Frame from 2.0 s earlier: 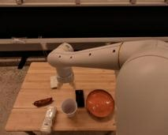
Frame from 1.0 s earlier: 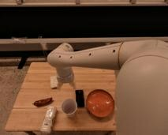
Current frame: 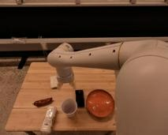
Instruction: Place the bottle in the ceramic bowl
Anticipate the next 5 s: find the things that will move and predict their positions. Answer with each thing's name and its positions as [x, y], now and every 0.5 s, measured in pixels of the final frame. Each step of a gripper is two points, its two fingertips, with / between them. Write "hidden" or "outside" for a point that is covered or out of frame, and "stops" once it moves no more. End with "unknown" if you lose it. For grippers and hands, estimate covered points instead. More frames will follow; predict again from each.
robot's right gripper: [59, 88]/[75, 87] [59, 88]/[75, 87] [59, 88]/[75, 87] [59, 88]/[75, 87] [59, 88]/[75, 87] [59, 88]/[75, 87] [59, 88]/[75, 87] [56, 90]/[72, 87] [52, 93]/[68, 89] [46, 100]/[63, 93] [42, 108]/[58, 101]

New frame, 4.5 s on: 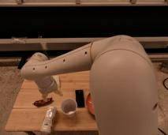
robot's right gripper: [46, 100]/[63, 93] [42, 108]/[58, 101] [42, 110]/[58, 103] [42, 111]/[58, 103] [43, 111]/[59, 104] [43, 112]/[59, 104] [43, 113]/[59, 104] [43, 114]/[59, 105] [43, 115]/[58, 105] [42, 116]/[56, 105] [42, 116]/[56, 105]

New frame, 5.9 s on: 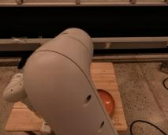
clear plastic bottle: [49, 120] [49, 120] [49, 120] [48, 120] [48, 120] [49, 121] [50, 121] [51, 122] [52, 122] [52, 122] [51, 121]
robot's right gripper: [42, 116]/[56, 105] [42, 117]/[56, 105] [41, 117]/[56, 106] [41, 118]/[56, 107] [42, 118]/[57, 108] [43, 118]/[57, 109] [43, 118]/[58, 110] [45, 120]/[58, 112] [48, 118]/[57, 112] [47, 117]/[57, 111] [46, 117]/[56, 110]

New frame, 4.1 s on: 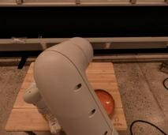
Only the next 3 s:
clear plastic bottle: [52, 122] [52, 121] [51, 121] [51, 120] [50, 119] [49, 119] [48, 117]
robot's right gripper: [47, 118]/[57, 112] [47, 117]/[57, 111] [46, 117]/[56, 110] [46, 117]/[55, 110] [45, 114]/[53, 109] [45, 112]/[50, 109] [45, 108]/[46, 107]

